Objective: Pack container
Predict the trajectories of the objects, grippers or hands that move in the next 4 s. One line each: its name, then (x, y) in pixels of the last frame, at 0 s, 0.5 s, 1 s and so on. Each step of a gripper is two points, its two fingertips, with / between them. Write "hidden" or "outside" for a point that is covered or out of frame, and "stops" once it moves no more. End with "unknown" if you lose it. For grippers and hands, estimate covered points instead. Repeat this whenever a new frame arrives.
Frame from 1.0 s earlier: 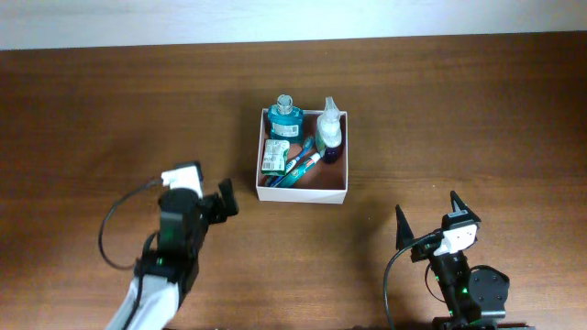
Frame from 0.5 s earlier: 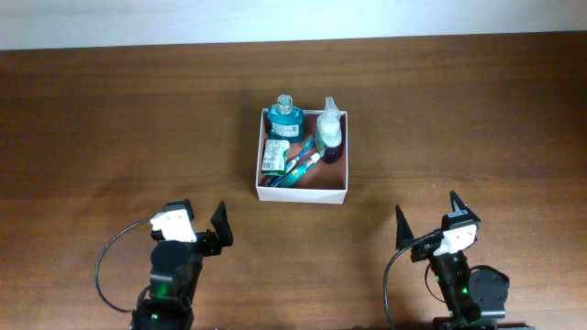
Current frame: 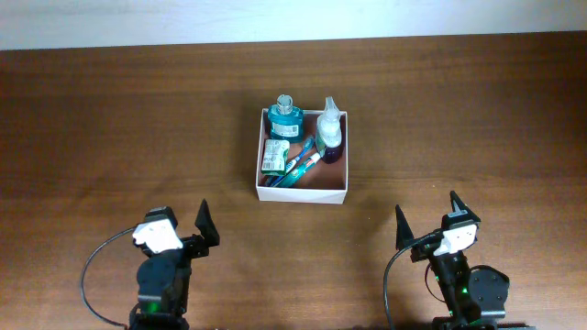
robot's left gripper: (160, 212)/(203, 203) (145, 220)/(190, 208) (137, 216)/(187, 209) stops

